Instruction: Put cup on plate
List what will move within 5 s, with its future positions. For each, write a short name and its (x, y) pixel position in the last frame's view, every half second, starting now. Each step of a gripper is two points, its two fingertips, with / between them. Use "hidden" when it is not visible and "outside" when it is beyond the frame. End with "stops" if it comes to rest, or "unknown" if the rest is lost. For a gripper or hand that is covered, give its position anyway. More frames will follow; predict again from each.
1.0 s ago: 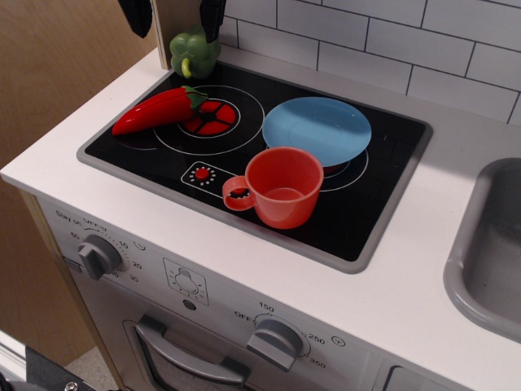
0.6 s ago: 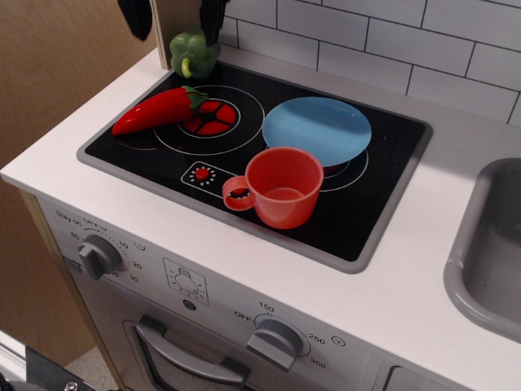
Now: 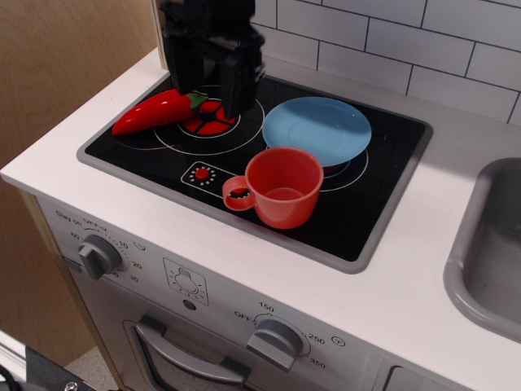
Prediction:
red cup: (280, 188) (280, 188) (280, 188) (280, 187) (281, 181) (287, 156) (298, 114) (309, 105) stops
black robot gripper: (186, 94)/(234, 116) (185, 128)/(206, 162) (197, 161)/(208, 200) (222, 179)/(227, 215) (223, 190)/(227, 210) (229, 177)/(239, 189) (247, 147)/(263, 155) (264, 135)/(284, 144) (265, 133)/(290, 143) (242, 128)/(284, 146) (220, 123)/(278, 148)

